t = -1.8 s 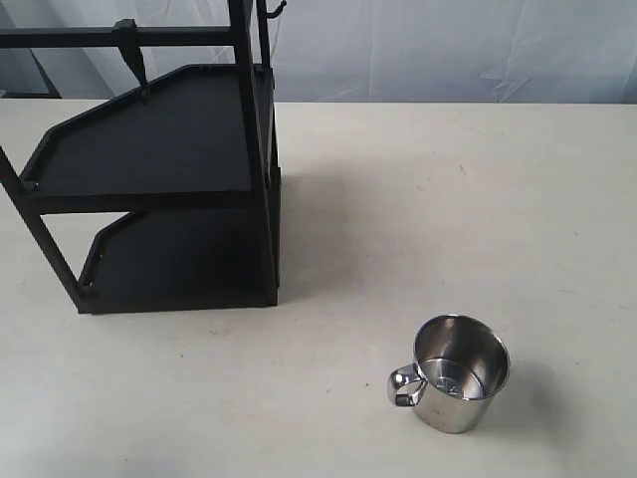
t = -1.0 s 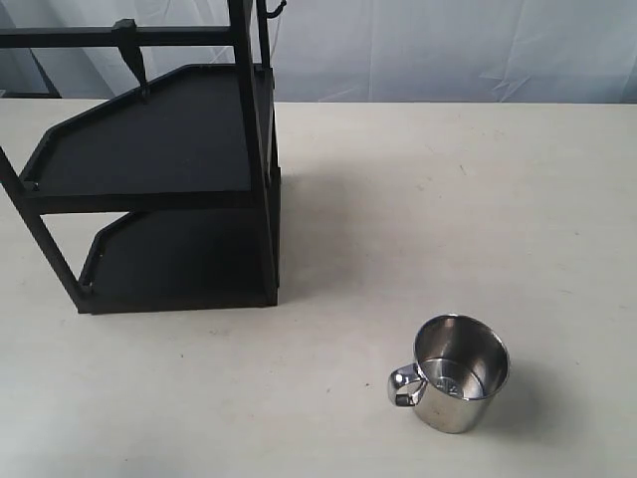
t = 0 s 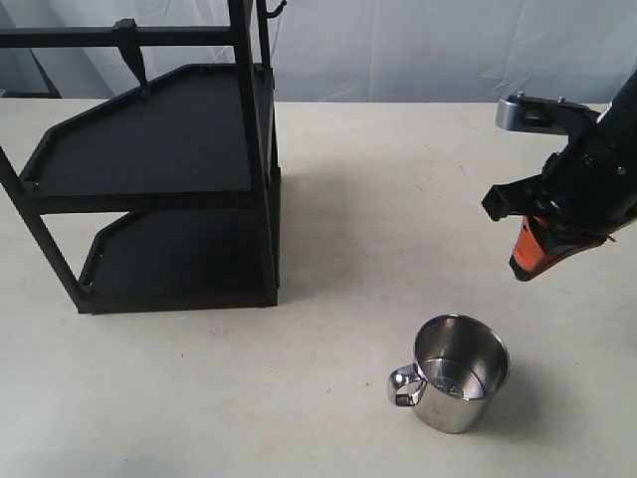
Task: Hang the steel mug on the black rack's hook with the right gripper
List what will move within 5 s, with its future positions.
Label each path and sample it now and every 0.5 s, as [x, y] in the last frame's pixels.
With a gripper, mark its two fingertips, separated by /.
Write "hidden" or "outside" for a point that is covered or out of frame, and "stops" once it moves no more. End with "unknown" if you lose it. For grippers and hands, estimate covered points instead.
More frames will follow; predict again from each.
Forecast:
steel mug: [455, 373] [455, 373] [455, 373] [455, 373] [455, 373] [455, 373] [442, 360] [295, 217] [188, 158] [158, 151] [160, 150]
robot's right gripper: [517, 268]/[517, 268] [474, 276]/[558, 277] [476, 275]/[566, 282] [482, 324]/[576, 334] [468, 344]/[560, 361] [445, 362]/[528, 367] [477, 364]/[480, 364] [323, 239]/[325, 241] [217, 176]/[218, 179] [187, 210]/[189, 213] [191, 222]/[192, 226]

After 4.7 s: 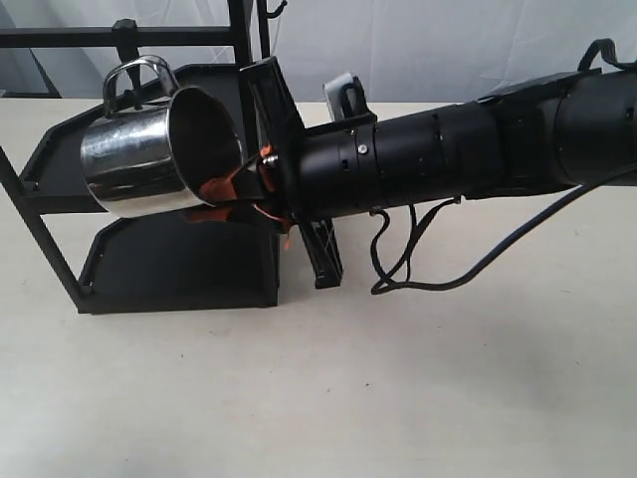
steel mug: [160, 146] [159, 152] [158, 158] [157, 164] stops
robot's right gripper: [195, 199]/[196, 202] [187, 228]/[189, 232] [169, 212]/[199, 275] [217, 151]/[246, 211] [357, 157]/[357, 157] [617, 58]/[617, 58] outside outside outside outside outside

